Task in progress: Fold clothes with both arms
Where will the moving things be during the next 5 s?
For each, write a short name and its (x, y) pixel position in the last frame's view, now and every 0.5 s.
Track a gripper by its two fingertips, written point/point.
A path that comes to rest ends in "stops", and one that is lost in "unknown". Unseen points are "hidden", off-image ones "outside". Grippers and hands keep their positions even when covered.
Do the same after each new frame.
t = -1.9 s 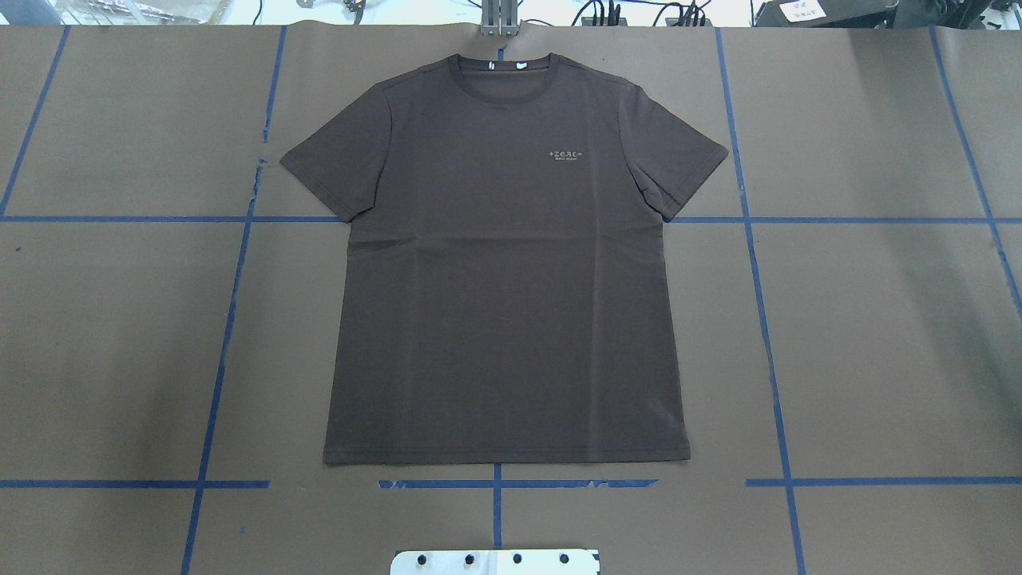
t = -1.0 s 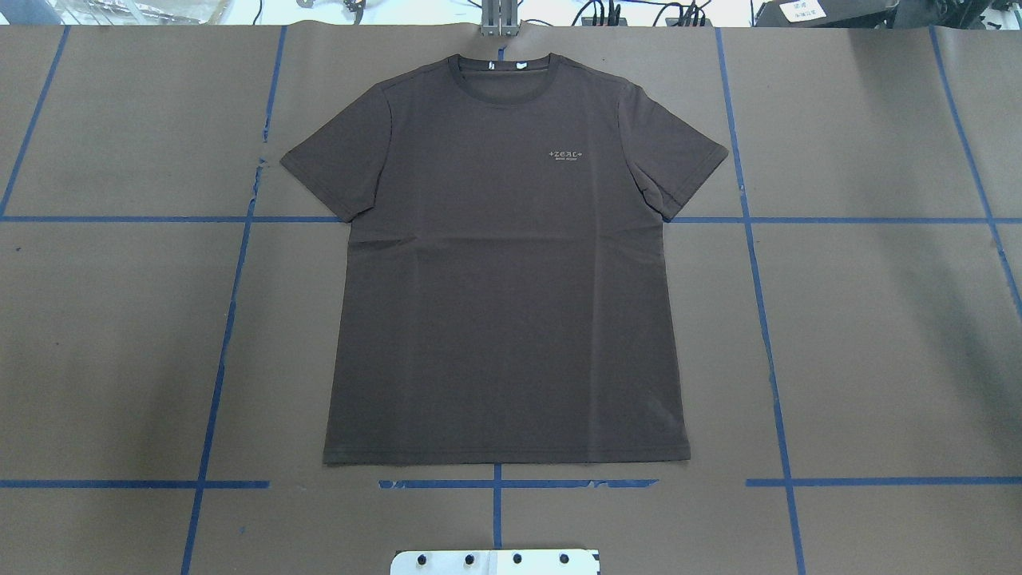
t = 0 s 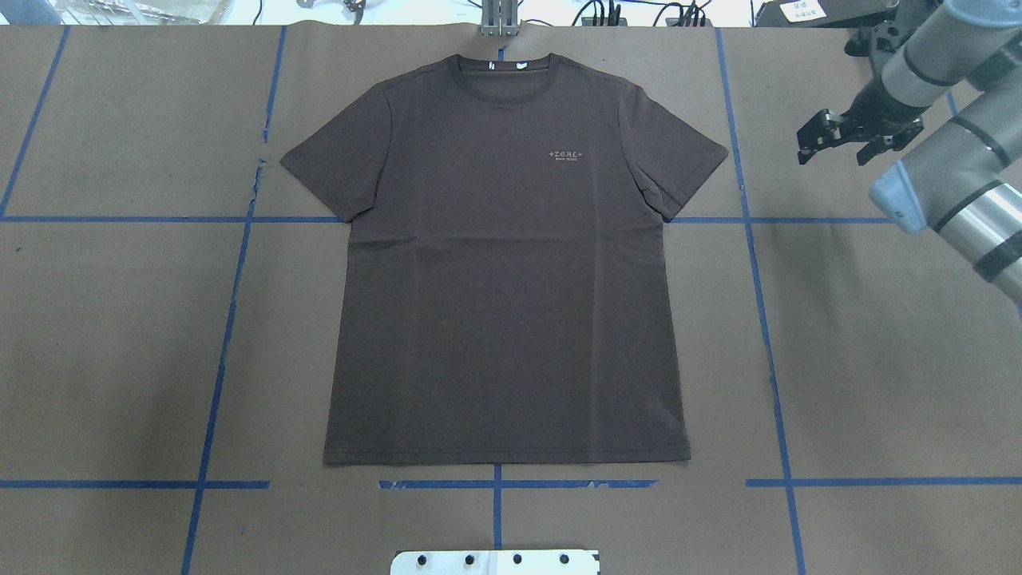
robot's left gripper: outside outside outside outside outside outside outside outside outside (111, 168)/(159, 177) (220, 155)/(269, 156)
robot's right gripper: (802, 160)/(856, 161) (730, 140)/(779, 151) (712, 147)/(756, 157) (706, 153)/(740, 160) (713, 155)/(728, 158) (707, 146)/(708, 146) (638, 137)/(639, 137) (595, 139)/(596, 139) (572, 137)/(606, 146) (595, 156)/(647, 173) (663, 179)/(715, 201)

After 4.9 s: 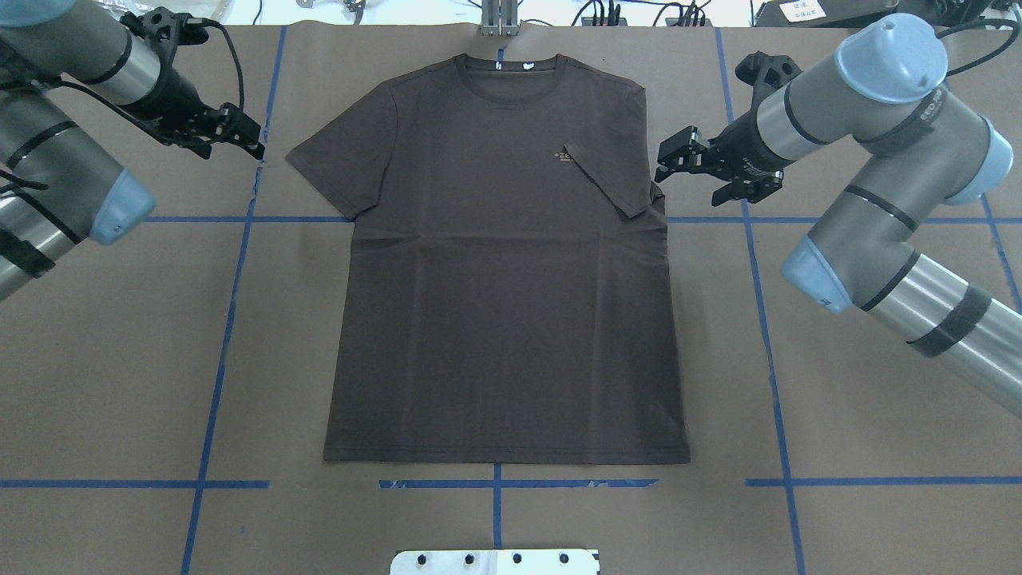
robot's left gripper: (213, 157)/(262, 158) (260, 157)/(305, 157) (266, 154)/(306, 155) (272, 150)/(308, 151) (277, 157)/(310, 159) (285, 162)/(308, 162) (315, 151)/(316, 151) (364, 144)/(365, 143) (398, 159)/(399, 159) (401, 152)/(402, 152) (403, 151)/(406, 151)
robot's right gripper: (658, 178)/(710, 200) (686, 174)/(737, 197) (691, 174)/(743, 197) stops

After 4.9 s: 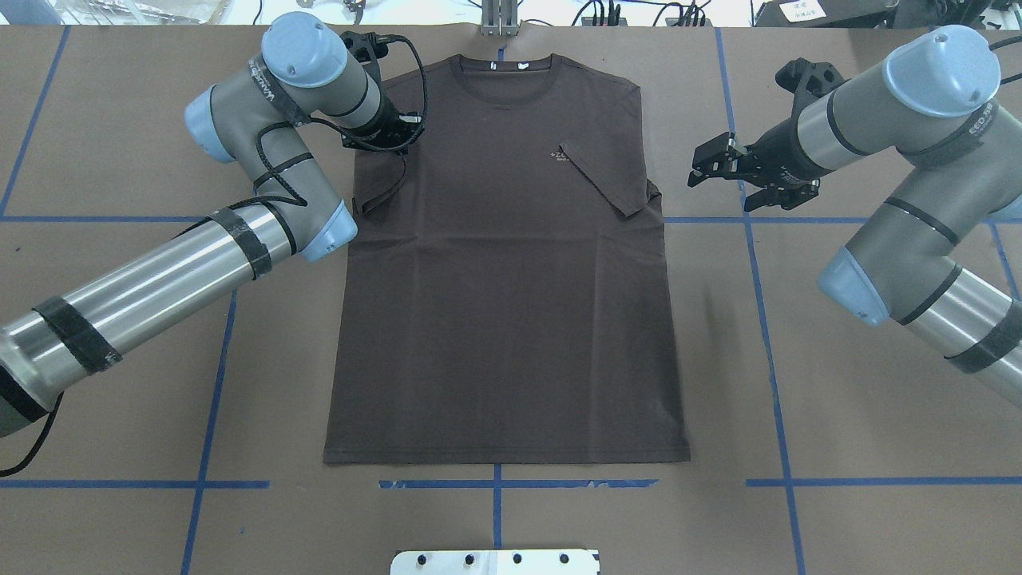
robot's left gripper: (403, 151)/(404, 150) (394, 152)/(429, 145) (367, 187)/(408, 180) (353, 208)/(395, 201) (353, 215)/(397, 208) (352, 219)/(395, 212) (353, 221)/(396, 213) (353, 221)/(397, 214) (359, 244)/(402, 233) (339, 329)/(389, 313) (318, 424)/(379, 404)
robot's right gripper: (691, 182)/(743, 205) (682, 177)/(734, 201) (664, 245)/(715, 274) (651, 358)/(700, 388) (640, 422)/(685, 450) (644, 433)/(687, 462) (660, 435)/(700, 462) (674, 443)/(690, 454) (681, 447)/(682, 448) (678, 445)/(680, 446) (678, 439)/(680, 440)

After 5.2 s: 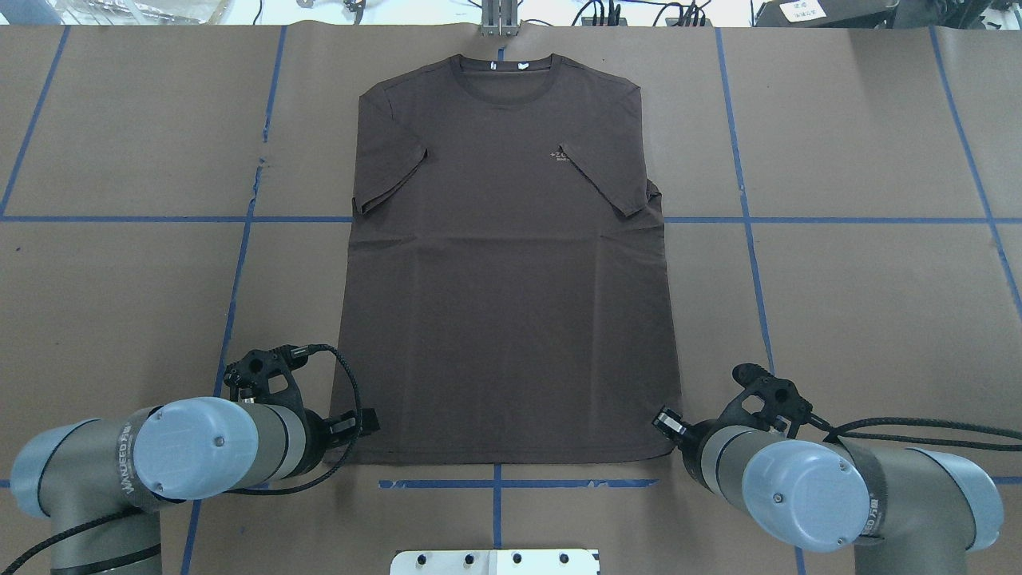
dark brown t-shirt: (506, 268) (506, 268) (506, 268) (506, 268) (506, 268) (506, 268) (506, 264) (505, 256) (505, 248) (505, 229) (503, 202)
robot's left gripper: (307, 448)/(367, 427) (304, 469)/(364, 446) (308, 469)/(362, 449) (313, 469)/(359, 452) (325, 466)/(349, 457) (343, 461)/(344, 461) (339, 461)/(340, 461) (325, 479)/(326, 479) (341, 416)/(341, 415) (353, 280)/(353, 280) (348, 177)/(349, 177)
robot's right gripper: (678, 436)/(680, 437) (678, 435)/(680, 436) (679, 434)/(680, 436) (679, 434)/(680, 435) (679, 434)/(681, 435) (679, 434)/(681, 435) (690, 439)/(691, 440) (705, 451)/(707, 453) (697, 390)/(699, 391) (676, 268)/(677, 269) (670, 173)/(671, 173)

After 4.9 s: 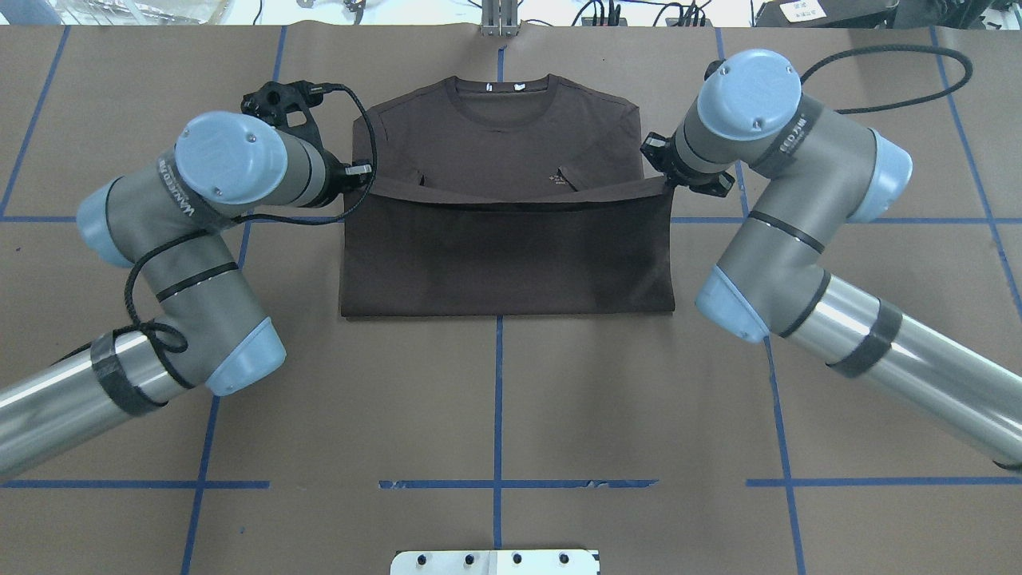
dark brown t-shirt: (503, 203) (505, 193) (500, 186) stops
robot's left gripper: (348, 186)/(349, 186) (357, 143)/(358, 143) (347, 134)/(347, 134) (345, 129)/(346, 129) (344, 129)/(344, 129) (329, 136)/(347, 131) (332, 145)/(356, 139) stops
robot's right gripper: (672, 182)/(674, 182) (660, 137)/(662, 138) (652, 129)/(654, 129) (649, 125)/(650, 126) (643, 119)/(645, 120) (632, 114)/(650, 126) (632, 160)/(664, 182) (644, 244)/(680, 269) (641, 255)/(674, 282) (643, 255)/(674, 282) (653, 265)/(662, 273)

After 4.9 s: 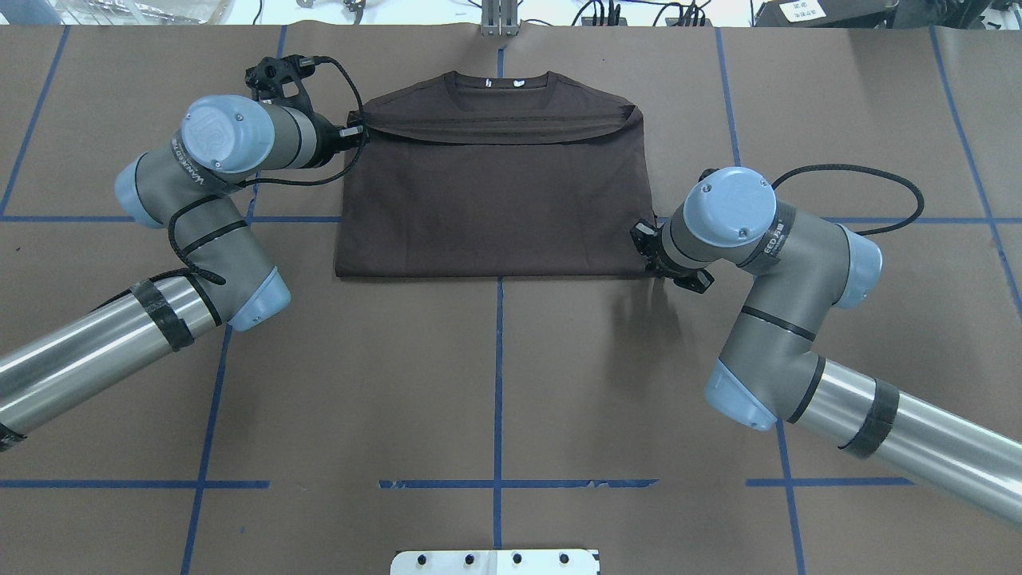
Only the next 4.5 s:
dark brown t-shirt: (498, 182) (498, 182) (533, 245) (588, 374) stops
robot's left gripper: (338, 147)/(362, 141) (338, 148)/(362, 141) (341, 148)/(365, 141) (358, 167)/(382, 159) (376, 231)/(400, 216) (378, 323)/(405, 305) (379, 348)/(407, 332) (387, 361)/(412, 346) (391, 358)/(410, 348) (386, 354)/(402, 345)
robot's right gripper: (651, 263)/(664, 275) (650, 265)/(650, 266) (666, 380)/(667, 380) (683, 556)/(695, 562) (648, 483)/(712, 523) (660, 341)/(717, 390) (661, 313)/(717, 361) stops

